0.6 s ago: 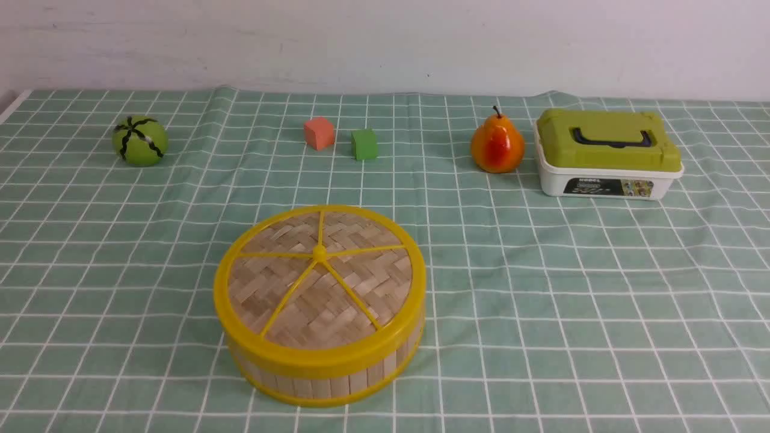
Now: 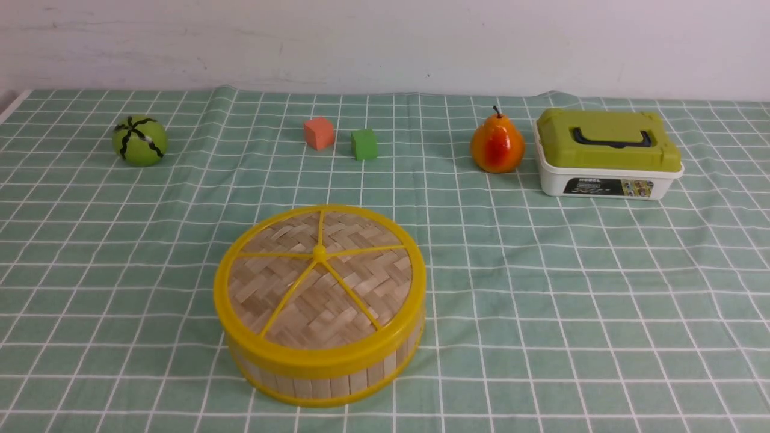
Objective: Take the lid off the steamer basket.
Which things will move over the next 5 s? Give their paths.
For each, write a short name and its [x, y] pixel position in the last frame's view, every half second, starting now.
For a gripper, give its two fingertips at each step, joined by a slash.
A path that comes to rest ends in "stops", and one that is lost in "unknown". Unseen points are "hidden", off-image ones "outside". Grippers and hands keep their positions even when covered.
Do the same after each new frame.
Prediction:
robot's left gripper: outside outside outside outside outside outside [82, 306]/[82, 306] [283, 237]/[283, 237] [298, 240]/[325, 243] [294, 250]/[332, 257] [306, 254]/[327, 257]

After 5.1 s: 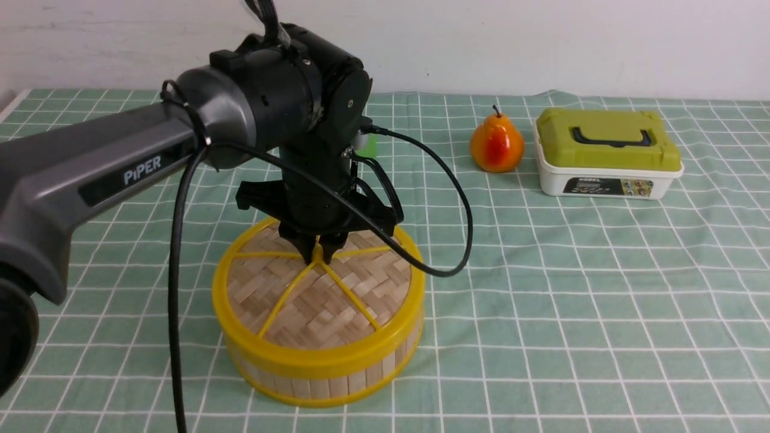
yellow woven steamer lid: [319, 286] [213, 300] [107, 314] [71, 334] [121, 350] [133, 349] stops
bamboo steamer basket with buns: [321, 314] [319, 311] [317, 308] [318, 306] [329, 304] [340, 301] stops
robot's left gripper: [309, 253]/[323, 256] [305, 197]/[318, 199] [117, 111]/[133, 112] [67, 302]/[82, 299] [116, 324]/[129, 321] [114, 323]/[149, 313] [42, 213]/[54, 211] [83, 292]/[83, 292] [84, 371]/[84, 371] [82, 372]/[82, 372] outside

